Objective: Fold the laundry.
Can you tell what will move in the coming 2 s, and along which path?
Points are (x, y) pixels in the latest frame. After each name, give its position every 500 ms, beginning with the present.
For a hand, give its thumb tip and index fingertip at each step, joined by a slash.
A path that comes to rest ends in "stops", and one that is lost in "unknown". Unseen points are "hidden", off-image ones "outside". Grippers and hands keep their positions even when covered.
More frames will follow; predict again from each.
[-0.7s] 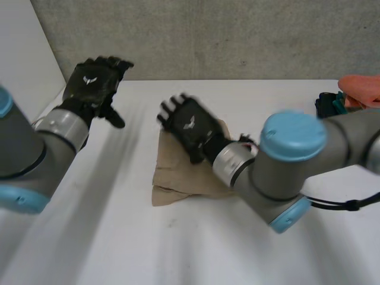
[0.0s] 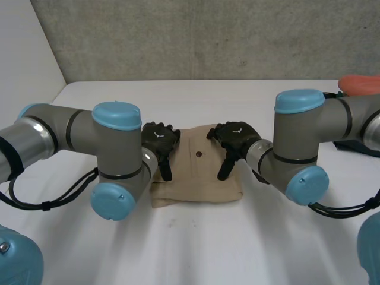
folded tan shorts: (197, 166) (197, 166) (197, 166) (188, 155) (241, 134)
left robot hand: (167, 179)/(178, 133) (172, 139)/(193, 86) (186, 156)/(227, 101) (185, 154)/(226, 98) (174, 149)/(213, 94)
right robot hand: (221, 178)/(208, 137) (235, 158)/(217, 105) (220, 195)/(200, 152) (210, 163)/(196, 139) (264, 122)/(254, 98)

